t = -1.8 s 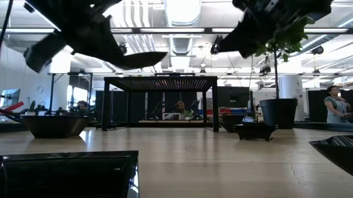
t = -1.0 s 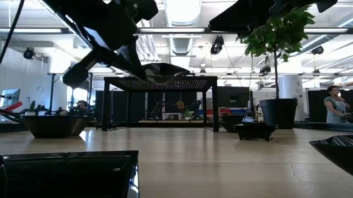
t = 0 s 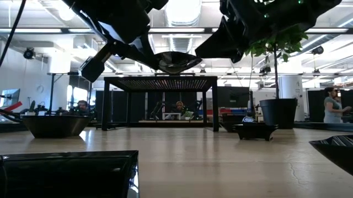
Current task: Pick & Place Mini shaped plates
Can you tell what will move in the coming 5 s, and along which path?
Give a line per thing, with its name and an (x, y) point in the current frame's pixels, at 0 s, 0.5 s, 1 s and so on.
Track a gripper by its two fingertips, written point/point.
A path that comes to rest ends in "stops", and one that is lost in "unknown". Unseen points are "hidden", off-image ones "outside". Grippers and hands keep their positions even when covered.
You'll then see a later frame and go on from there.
small round black plate: (176, 62) (176, 62) (175, 58) (176, 57) (178, 58) (202, 56) (222, 65) (234, 75) (240, 80) (249, 91) (244, 109)
robot's left gripper: (155, 66)/(155, 66) (156, 64)/(156, 64) (157, 64)/(157, 64) (157, 61)/(155, 64) (157, 56)/(153, 63) (155, 53)/(152, 59) (155, 49)/(155, 54) (151, 38)/(153, 41) (149, 34)/(152, 37) stops
robot's right gripper: (196, 54)/(197, 57) (192, 65)/(192, 67) (191, 61)/(191, 61) (191, 61)/(191, 61) (194, 62)/(194, 62) (217, 59)/(217, 59) (240, 64)/(240, 65) (253, 76)/(253, 76) (254, 77)/(254, 77) (267, 90)/(267, 90) (254, 107)/(254, 107)

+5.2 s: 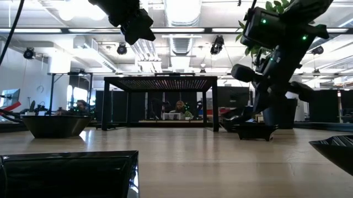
small round black plate: (240, 116) (240, 116) (239, 123) (239, 125) (239, 125) (239, 125) (240, 125) (247, 125) (241, 125) stops
small round black plate: (239, 127) (239, 127) (239, 127) (239, 127) (239, 127) (239, 127) (240, 127) (247, 127) (241, 126) stops
robot's left gripper: (149, 34)/(152, 37) (149, 34)/(152, 37) (149, 33)/(151, 36) (146, 21)/(149, 23) (146, 23)/(148, 25) (146, 23)/(148, 25) (144, 16)/(146, 17) (138, 3)/(139, 3) outside outside outside
robot's right gripper: (255, 113)/(255, 113) (254, 114)/(254, 114) (251, 113)/(258, 115) (248, 95)/(253, 98) (251, 111)/(256, 112) (251, 119)/(256, 120) (248, 122)/(253, 123) (249, 131)/(254, 131) (251, 130)/(251, 130) (252, 124)/(252, 124) (252, 124)/(252, 124)

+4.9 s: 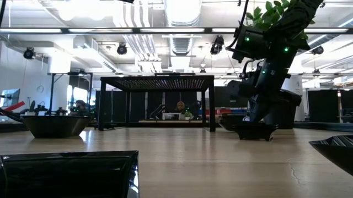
small round black plate: (238, 124) (238, 124) (238, 124) (238, 124) (241, 121) (240, 122) (241, 124) (250, 125) (249, 125) (248, 125) (253, 125)
small round black plate: (238, 126) (238, 126) (238, 126) (239, 126) (242, 124) (241, 124) (241, 126) (250, 127) (249, 127) (248, 127) (253, 127)
robot's right gripper: (252, 124)/(252, 124) (252, 124)/(252, 124) (251, 123)/(251, 123) (249, 123)/(254, 124) (248, 130)/(252, 130) (249, 128)/(249, 128) (255, 122)/(255, 122) (267, 124)/(268, 124) (264, 122)/(265, 122) (262, 124)/(269, 124) (266, 128)/(273, 128)

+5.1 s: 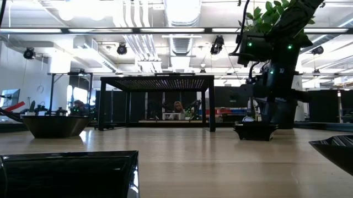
small round black plate: (254, 125) (251, 125) (251, 123) (249, 121) (247, 108) (244, 82) (228, 56) (204, 60) (193, 68) (189, 72) (185, 75)
small round black plate: (254, 127) (251, 127) (251, 125) (249, 122) (247, 110) (244, 84) (228, 57) (204, 61) (193, 69) (189, 73) (185, 76)
robot's right gripper: (265, 128)/(272, 128) (260, 127)/(265, 127) (261, 130)/(266, 131) (261, 128)/(261, 128) (260, 106)/(260, 106) (260, 82)/(260, 82) (237, 55)/(237, 55) (212, 60)/(212, 60) (197, 71)/(197, 71) (195, 73)/(195, 73) (193, 78)/(196, 79)

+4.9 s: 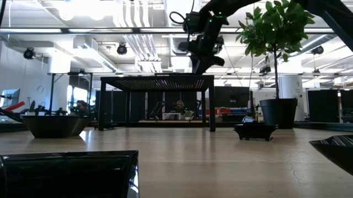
robot's left gripper: outside outside (131, 1)/outside (66, 35)/(58, 30) outside outside outside outside outside outside (68, 50)/(68, 50)
robot's right gripper: (194, 78)/(196, 79) (195, 66)/(198, 67) (198, 27)/(199, 28) outside outside outside outside stops

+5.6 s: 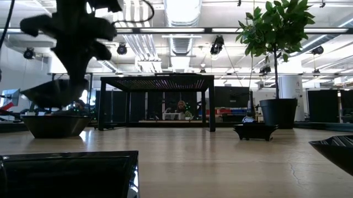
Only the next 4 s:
angular black dish: (55, 93) (58, 100) (62, 106) (65, 112) (65, 112) (61, 116) (55, 124) stops
robot's left gripper: (78, 81)/(78, 81) (83, 94)/(83, 94) (86, 94)/(86, 94) (88, 94)/(84, 93) (90, 87)/(86, 86) (93, 97)/(89, 97) (104, 77)/(101, 76) (96, 41)/(92, 40) outside

